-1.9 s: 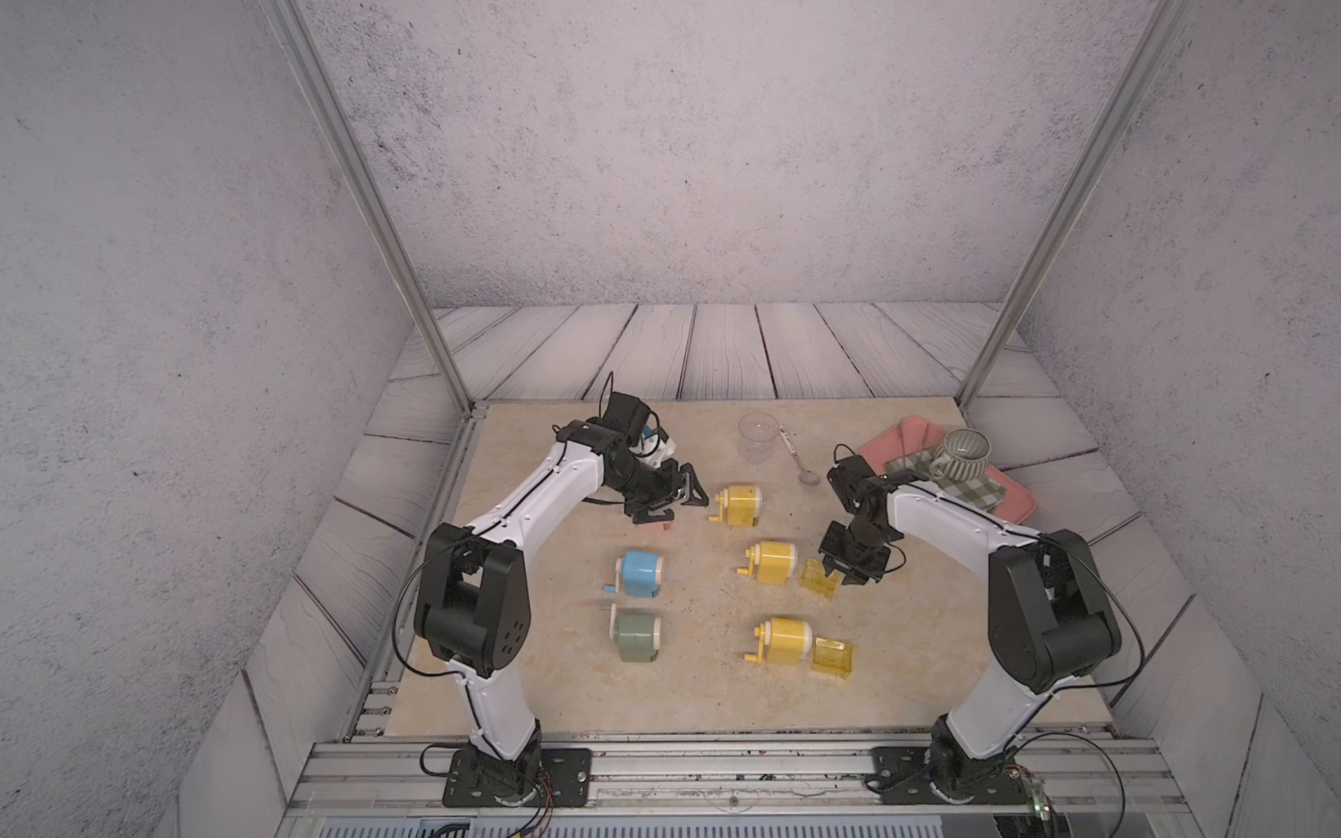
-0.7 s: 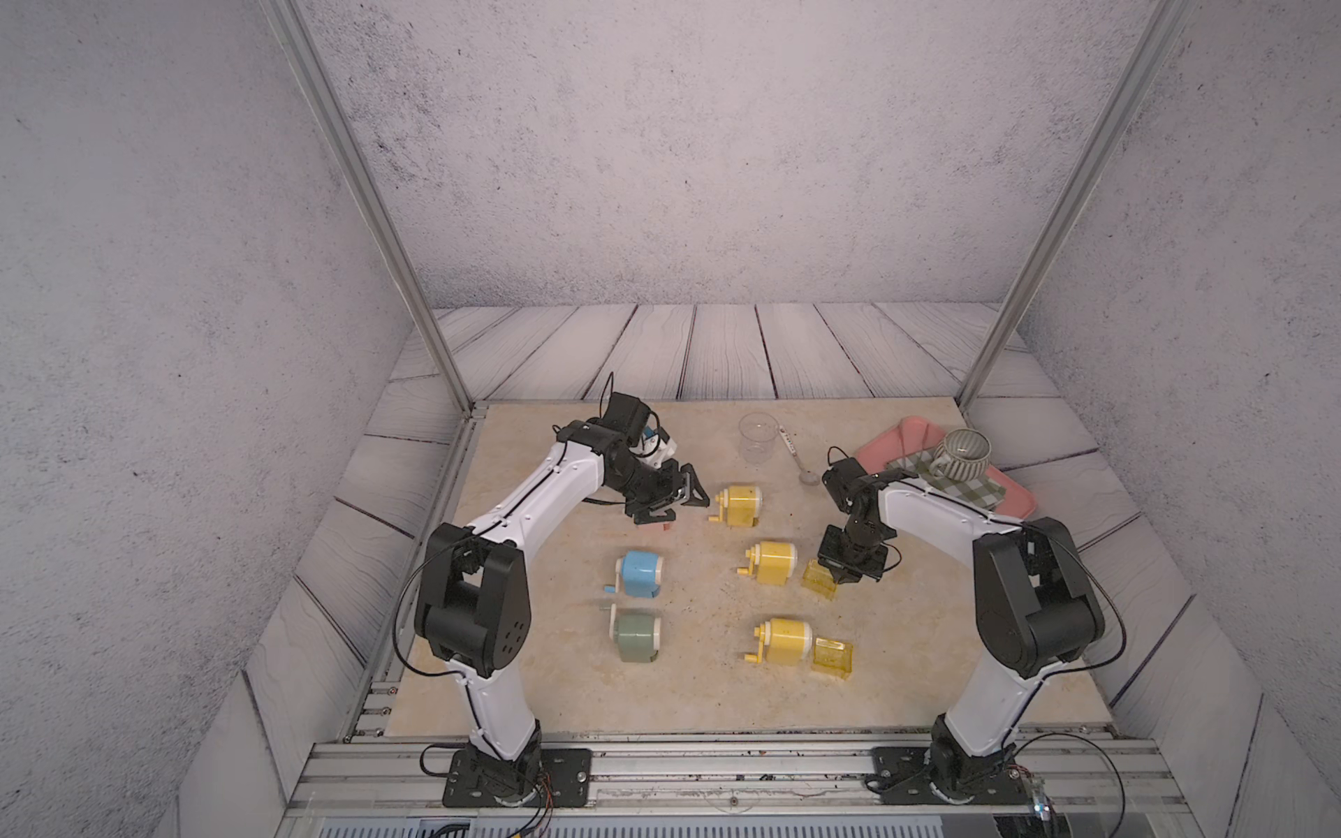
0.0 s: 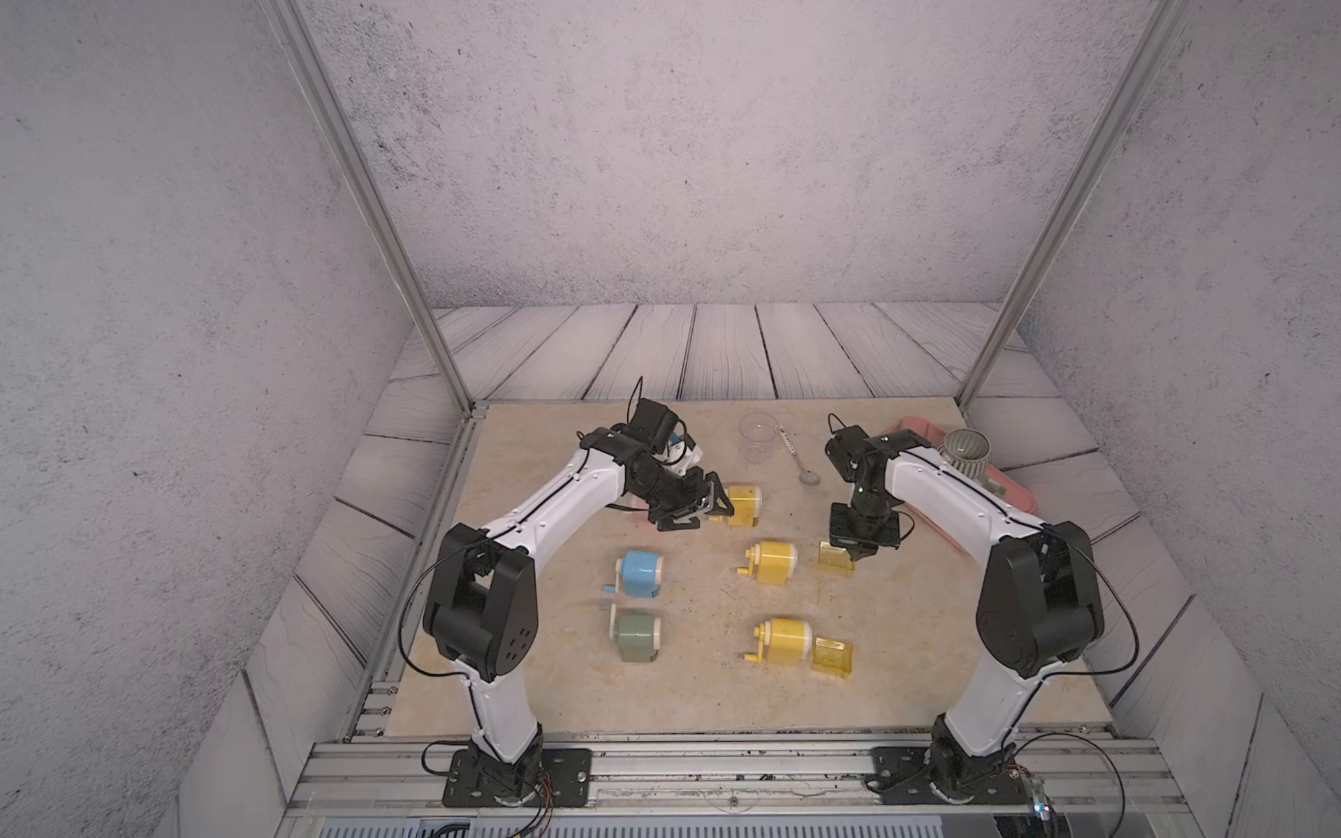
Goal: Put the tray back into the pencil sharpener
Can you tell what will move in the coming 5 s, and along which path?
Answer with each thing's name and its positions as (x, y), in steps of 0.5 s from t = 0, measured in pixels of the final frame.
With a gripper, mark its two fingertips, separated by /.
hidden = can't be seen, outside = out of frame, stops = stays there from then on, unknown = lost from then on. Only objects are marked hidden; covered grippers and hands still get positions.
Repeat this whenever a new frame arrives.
translucent yellow tray: (836, 559) (835, 564) (833, 570) (831, 576) (829, 580) (825, 581) (819, 577) (810, 574) stops
robot's left gripper: (699, 524)/(732, 511) (727, 542)/(765, 533) (729, 552)/(768, 545) (743, 553)/(780, 544) stops
robot's right gripper: (854, 557)/(854, 557) (853, 564)/(853, 564) (848, 568)/(848, 568) (848, 573)/(848, 573) (846, 573)/(846, 573) (842, 580)/(842, 580) (831, 572)/(831, 572) (825, 572)/(826, 572) stops

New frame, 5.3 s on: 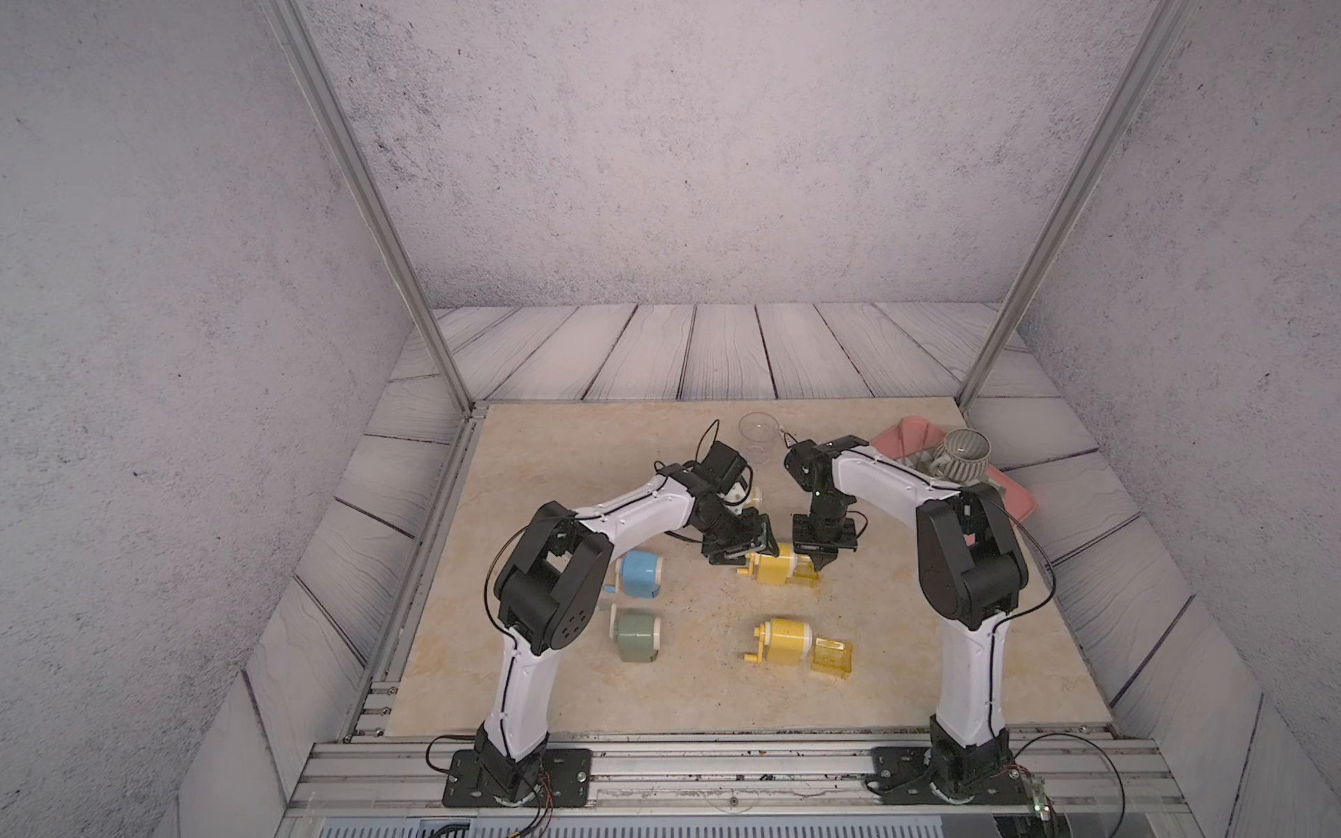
translucent yellow tray: (802, 570) (798, 568) (794, 568) (791, 570) (788, 570) (786, 570) (786, 570) (786, 570) (782, 570) stops
robot's right gripper: (816, 568)/(816, 568) (811, 567)/(811, 567) (808, 566)/(808, 566) (805, 567)/(805, 567) (802, 567)/(802, 567) (794, 566)/(805, 567) (822, 546)/(829, 549) (806, 569)/(806, 569) (799, 568)/(799, 568) (793, 566)/(793, 567) (788, 566)/(788, 566)

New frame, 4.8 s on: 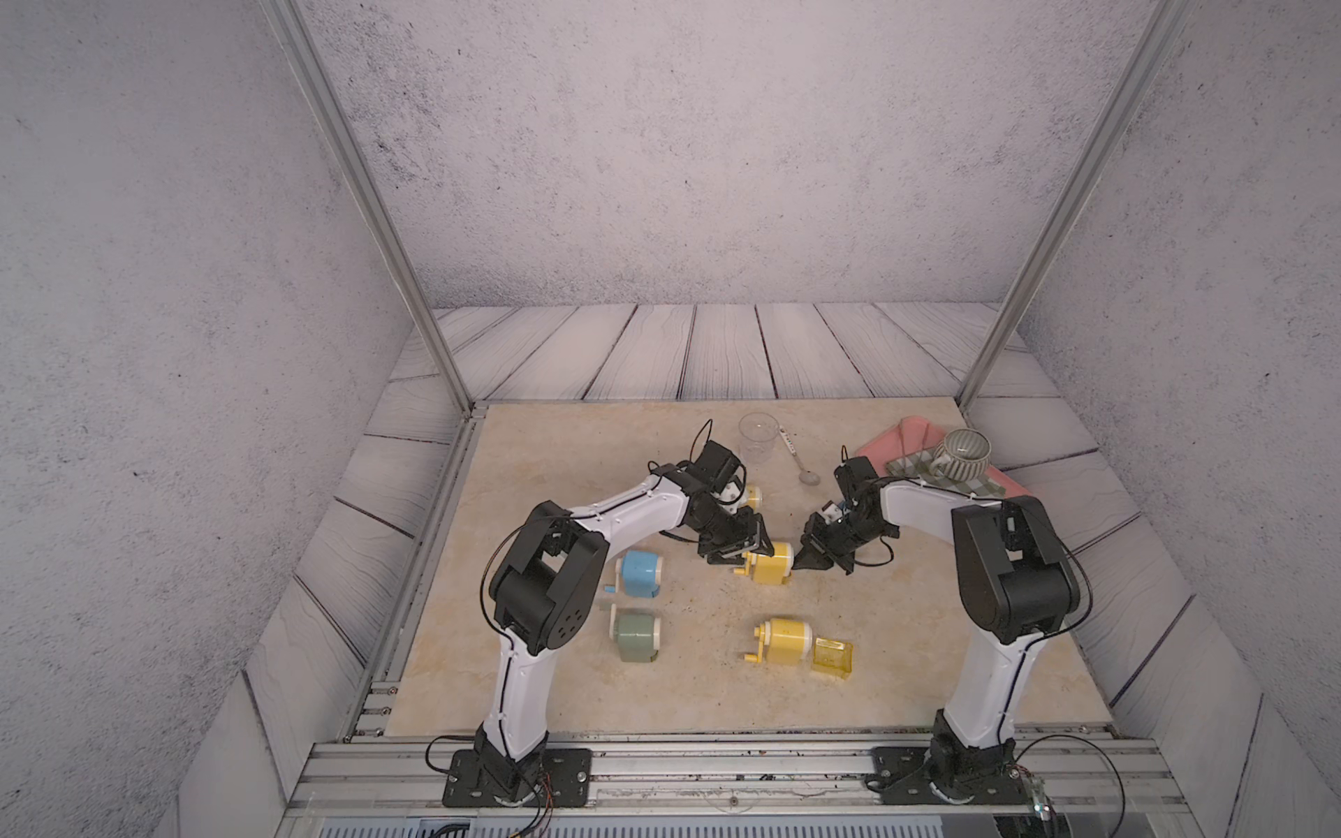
robot's left gripper: (744, 560)/(771, 552) (744, 560)/(771, 552) (741, 560)/(770, 551) (734, 557)/(770, 546) (724, 532)/(762, 521) (675, 576)/(715, 565) (669, 607)/(709, 600) (673, 607)/(712, 601) (675, 606)/(713, 600) (675, 606)/(713, 599) (701, 622)/(739, 612)
robot's right gripper: (790, 566)/(790, 566) (786, 566)/(786, 566) (795, 538)/(798, 540) (808, 542)/(811, 544) (822, 539)/(836, 546) (850, 606)/(867, 614) (848, 658)/(866, 666) (846, 653)/(861, 660) (843, 653)/(854, 659) (851, 663)/(854, 665) (859, 652)/(859, 653)

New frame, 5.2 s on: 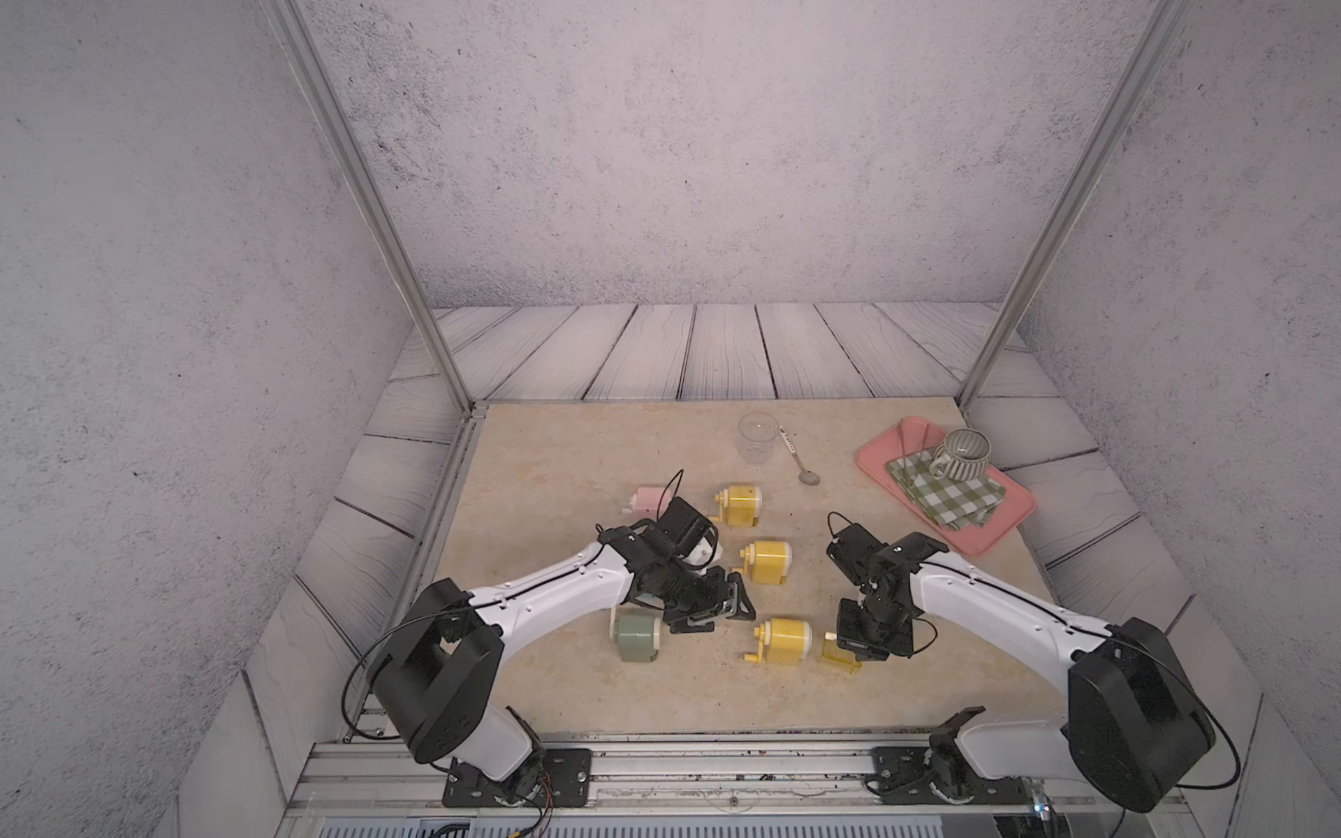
translucent yellow tray: (842, 652) (840, 654) (838, 658) (833, 657) (828, 656) (824, 656) (828, 656) (824, 662) (818, 660) (815, 656) (809, 653)
robot's left gripper: (715, 627)/(754, 616) (737, 632)/(774, 619) (750, 635)/(785, 623) stops
robot's right gripper: (860, 657)/(861, 657) (860, 658)/(860, 659) (856, 662)/(857, 662) (853, 665)/(853, 665) (845, 662)/(845, 662) (839, 658)/(840, 658) (843, 659)/(844, 659) (841, 665)/(841, 665) (836, 661)/(836, 661) (830, 656)/(831, 656) (824, 653)/(825, 653)

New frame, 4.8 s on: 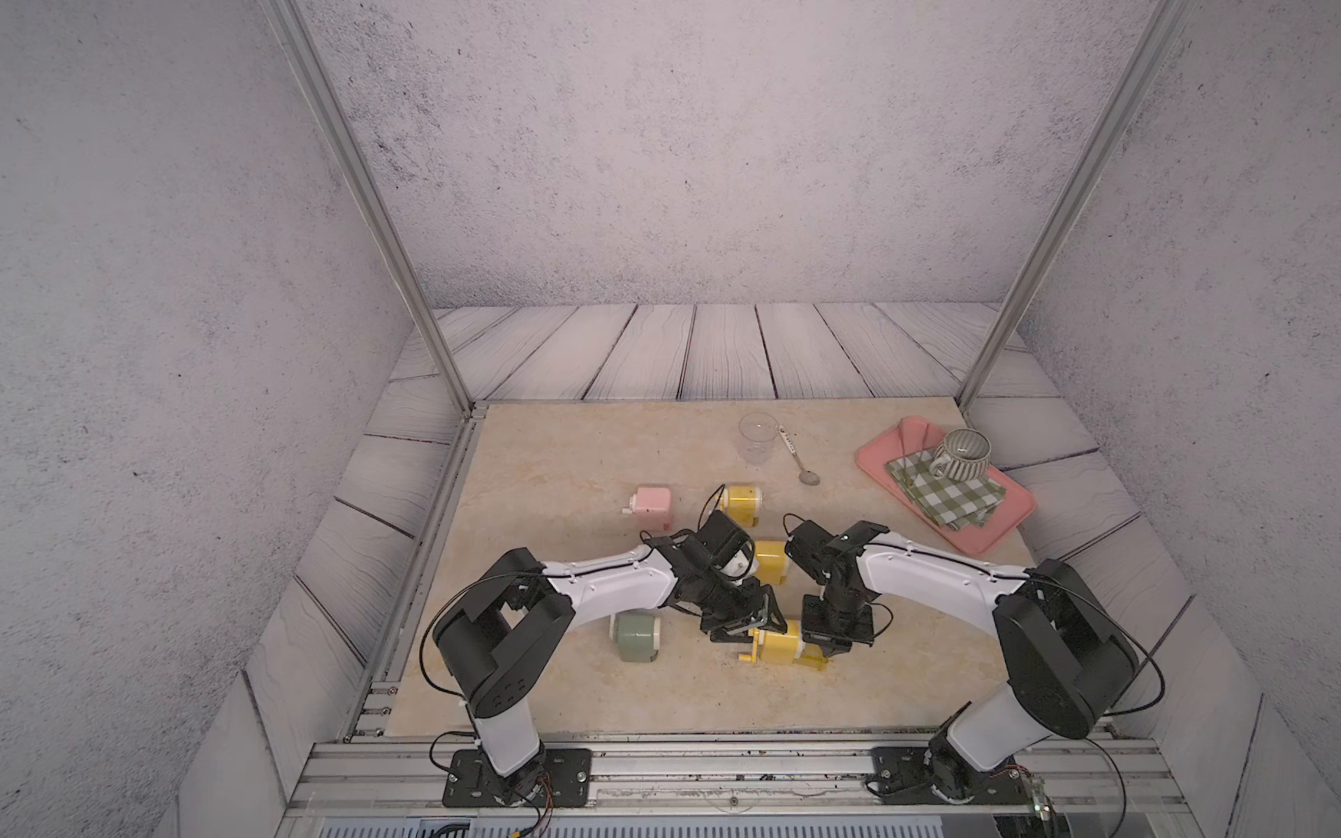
translucent yellow tray: (811, 654) (805, 653) (800, 652) (800, 652) (800, 652) (795, 652) (792, 652) (792, 652) (788, 652) stops
robot's right gripper: (826, 654)/(826, 654) (823, 653)/(824, 653) (816, 652)/(816, 652) (806, 645)/(819, 648) (833, 640)/(848, 644) (827, 657)/(827, 657) (810, 657)/(810, 657) (813, 649)/(813, 649) (808, 645)/(808, 645) (800, 645)/(800, 645) (794, 648)/(794, 648)

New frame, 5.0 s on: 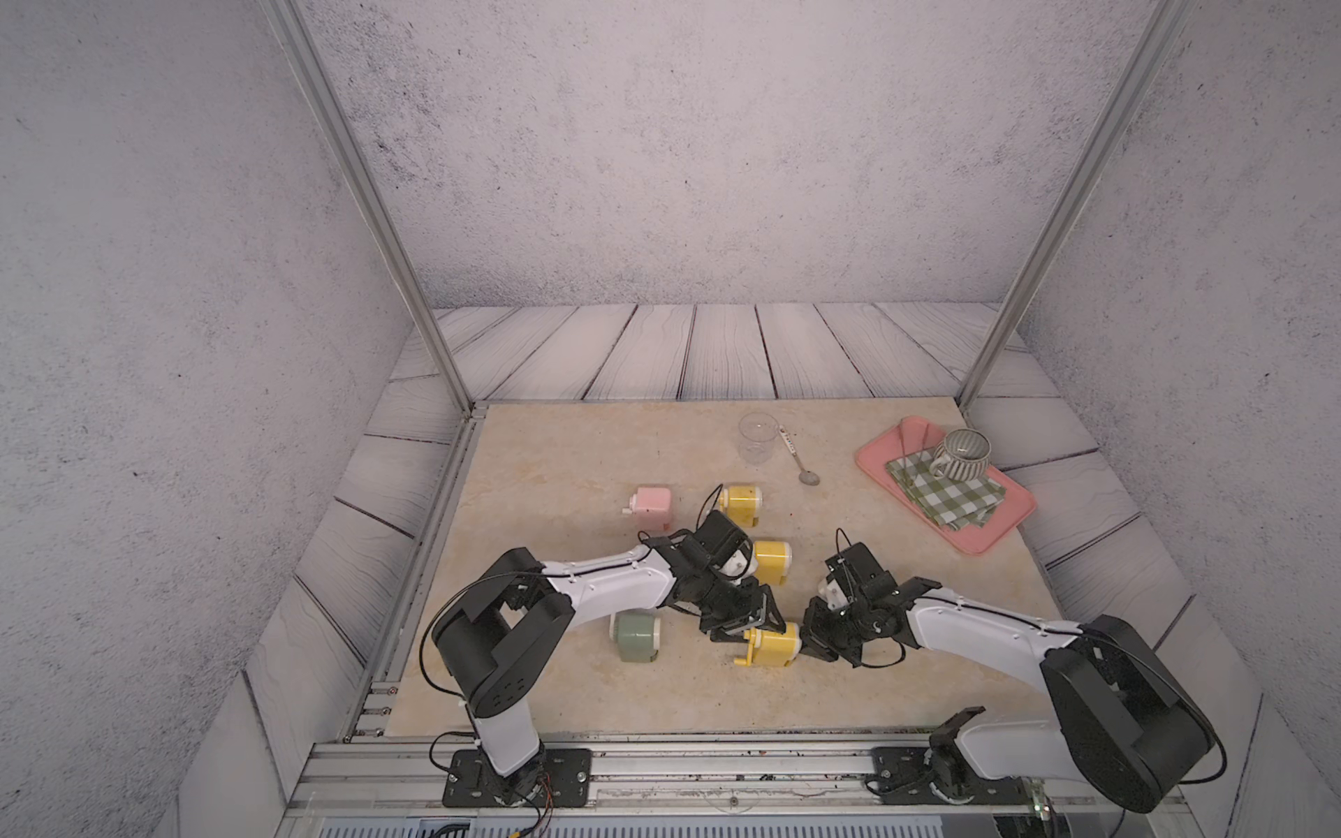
robot's left gripper: (755, 639)/(785, 629) (754, 638)/(784, 628) (748, 638)/(777, 629) (748, 639)/(776, 630) (748, 639)/(776, 629) (736, 640)/(773, 630) (713, 578)/(757, 572) (608, 529)/(661, 525) (533, 536)/(589, 522) (479, 555)/(537, 538) (477, 548)/(530, 530)
robot's right gripper: (794, 648)/(794, 648) (794, 647)/(794, 647) (800, 645)/(800, 645) (792, 644)/(792, 644) (790, 650)/(790, 651) (806, 619)/(811, 622) (817, 591)/(832, 597) (844, 527)/(901, 539) (884, 528)/(944, 533) (896, 523)/(951, 533) (892, 503)/(946, 513)

